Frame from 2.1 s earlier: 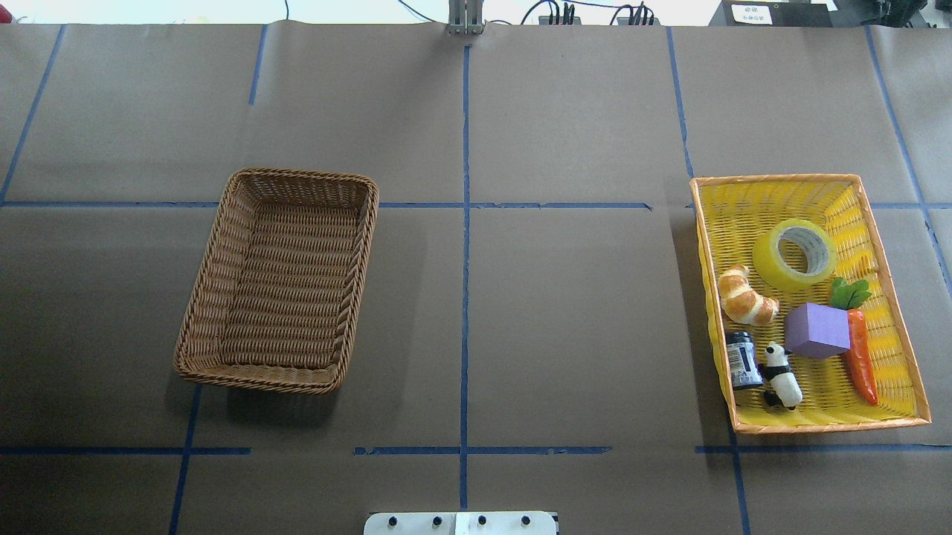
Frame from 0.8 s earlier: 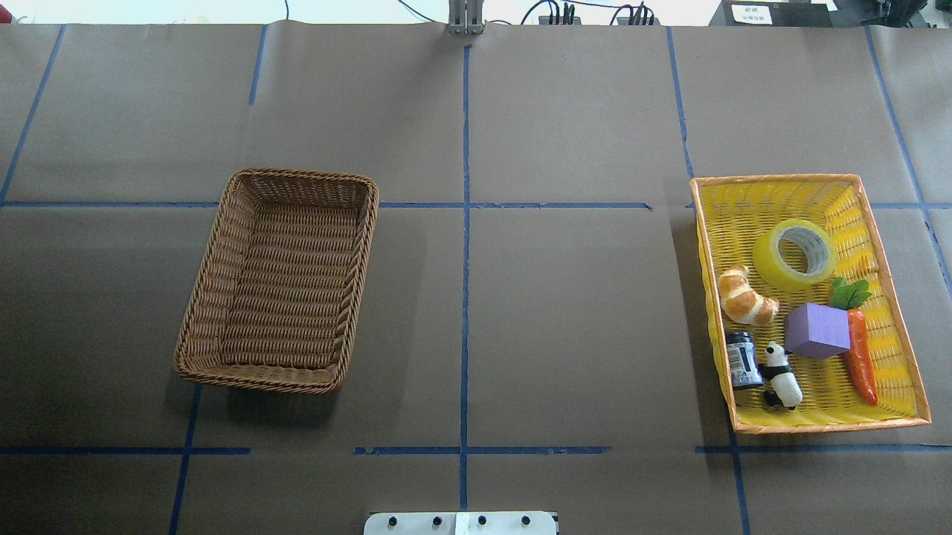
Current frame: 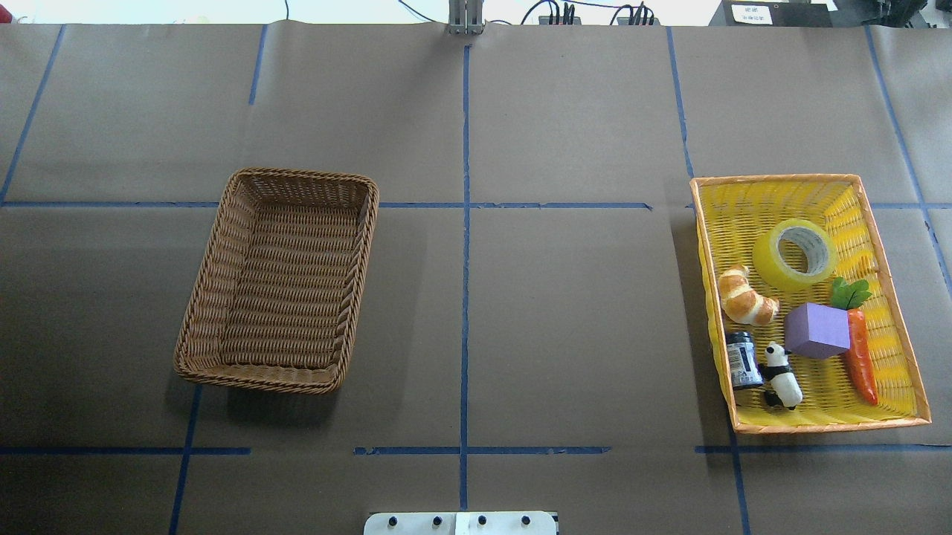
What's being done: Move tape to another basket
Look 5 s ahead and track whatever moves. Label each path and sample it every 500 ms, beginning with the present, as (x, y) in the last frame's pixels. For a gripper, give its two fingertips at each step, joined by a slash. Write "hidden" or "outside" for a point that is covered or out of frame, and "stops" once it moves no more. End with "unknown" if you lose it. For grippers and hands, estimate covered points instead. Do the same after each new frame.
yellow tape roll: (794, 254) (794, 254) (794, 254) (794, 254) (794, 254) (794, 254) (794, 255) (793, 260) (794, 239) (768, 169) (659, 181)
robot's left gripper: outside outside outside outside outside outside outside outside outside outside outside/(34, 170)
robot's right gripper: outside (933, 162)/outside (819, 196)/(873, 196) (793, 222)/(845, 221) (790, 242)/(841, 240) (793, 260)/(844, 257) (793, 266)/(839, 263) (807, 264)/(818, 264) (819, 222)/(830, 222) (747, 178)/(757, 181) (658, 199)/(667, 203)

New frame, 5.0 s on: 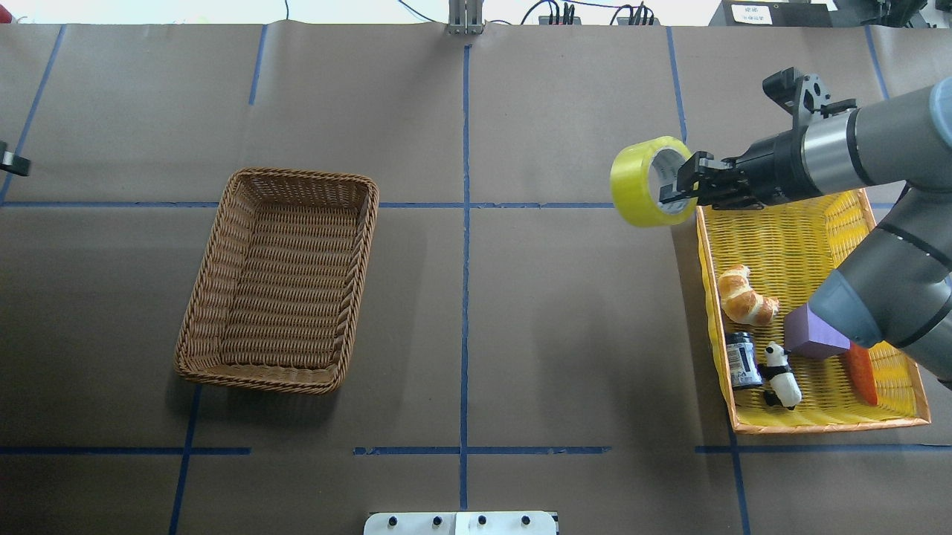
yellow tape roll: (653, 181) (598, 197) (540, 222) (491, 272) (445, 326) (425, 345) (423, 348) (418, 354) (422, 363) (421, 365) (388, 336)
robot's left gripper: outside/(44, 170) (154, 195)/(189, 171) (256, 230)/(266, 181) (320, 258)/(316, 187) (368, 292)/(367, 215) (395, 321)/(396, 244) (417, 348)/(420, 272) (422, 359)/(426, 285) (430, 349)/(434, 300) (433, 334)/(434, 319) (376, 300)/(376, 285)
robot's right gripper: (655, 200)/(664, 204) (595, 217)/(602, 223) (530, 237)/(534, 245) (471, 303)/(475, 311) (427, 358)/(432, 365) (421, 363)/(426, 370) (418, 366)/(423, 373) (416, 370)/(421, 377) (414, 364)/(429, 384) (419, 355)/(442, 388) (422, 350)/(445, 383)

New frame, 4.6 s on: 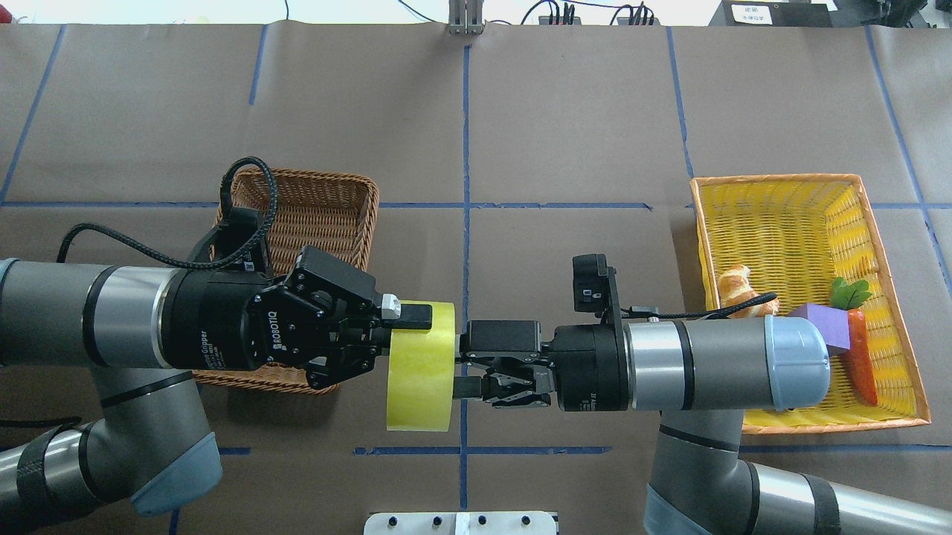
yellow tape roll: (421, 366) (379, 328) (337, 290) (300, 262) (283, 269) (267, 277) (267, 284) (275, 291) stops
robot's left gripper: (430, 334)/(431, 319) (356, 282)/(356, 267) (327, 248)/(332, 236) (315, 244)/(324, 237) (298, 258)/(309, 255) (294, 291)/(305, 292) (295, 299)/(306, 302) (257, 271)/(306, 282) (153, 207)/(215, 224) outside/(62, 195) outside
robot's right gripper: (419, 354)/(442, 387) (425, 344)/(447, 378) (465, 249)/(495, 285) (531, 184)/(579, 203) (633, 164)/(689, 161) (749, 158)/(805, 147) (826, 152)/(880, 141) (866, 158)/(918, 146) outside outside outside

